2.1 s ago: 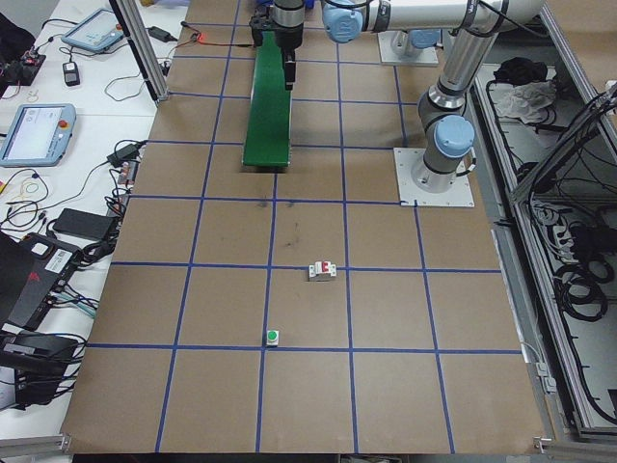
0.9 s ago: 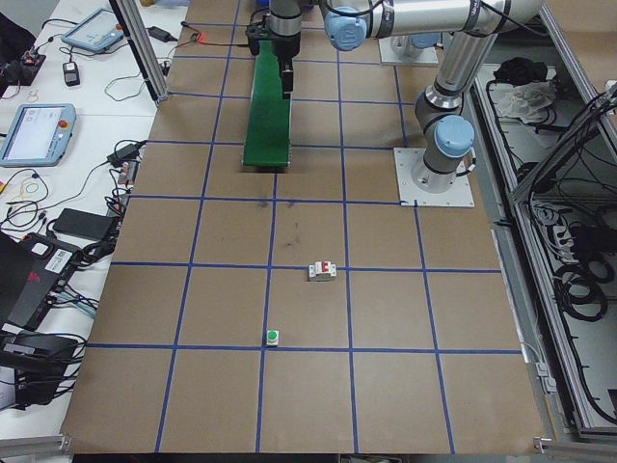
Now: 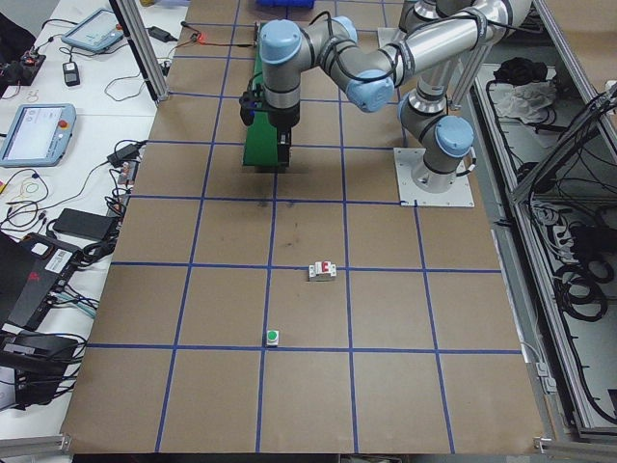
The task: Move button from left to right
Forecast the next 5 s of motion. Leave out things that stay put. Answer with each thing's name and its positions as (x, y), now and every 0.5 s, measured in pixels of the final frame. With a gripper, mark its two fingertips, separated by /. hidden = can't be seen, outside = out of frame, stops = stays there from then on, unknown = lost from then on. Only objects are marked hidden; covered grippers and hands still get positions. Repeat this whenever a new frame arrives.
green push button with white body: (273, 338) (273, 338) (273, 338) (273, 338) (273, 338) (272, 333) (260, 284) (248, 235) (239, 190) (250, 172) (261, 153)
left gripper: (282, 166)/(282, 159) (269, 251)/(271, 243) (260, 315)/(264, 305) (256, 355)/(261, 344) (259, 357)/(265, 346) (260, 354)/(267, 343) (251, 301)/(256, 292) (241, 248)/(246, 242) (234, 200)/(238, 195) (245, 181)/(248, 176) (257, 161)/(259, 157)

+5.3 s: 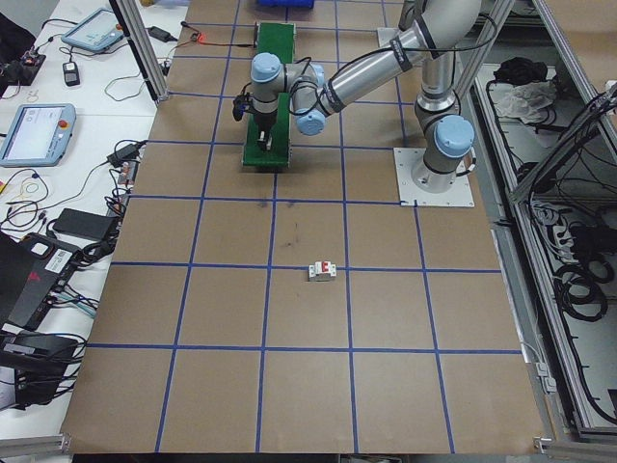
green push button with white body: (267, 143) (270, 138) (273, 134) (274, 126) (275, 116) (276, 107) (276, 100) (276, 92) (277, 85) (278, 77) (278, 70)
left gripper: (263, 150)/(265, 146) (262, 144)/(263, 139) (261, 138)/(262, 133) (264, 107)/(265, 102) (269, 71)/(269, 66) stops

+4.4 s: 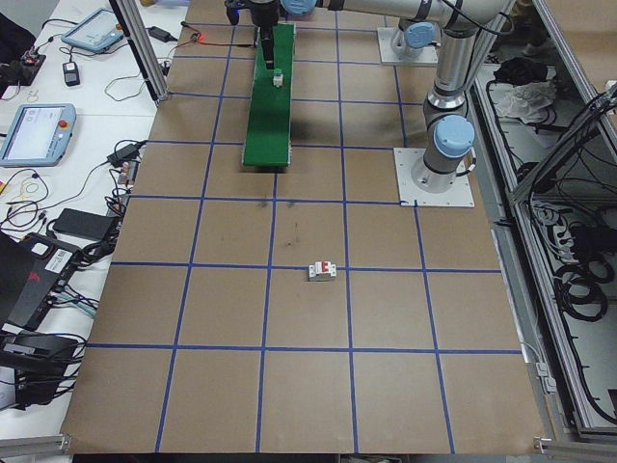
green push button with white body: (278, 78) (278, 71) (279, 63) (279, 57) (279, 50) (280, 44) (280, 36) (280, 29) hidden hidden hidden
right gripper: (281, 16)/(281, 13) (281, 21)/(281, 17) (281, 26)/(281, 22) (280, 29)/(280, 25) (280, 31)/(280, 27) (280, 34)/(280, 29) (280, 32)/(280, 28) (280, 31)/(280, 27) outside outside outside

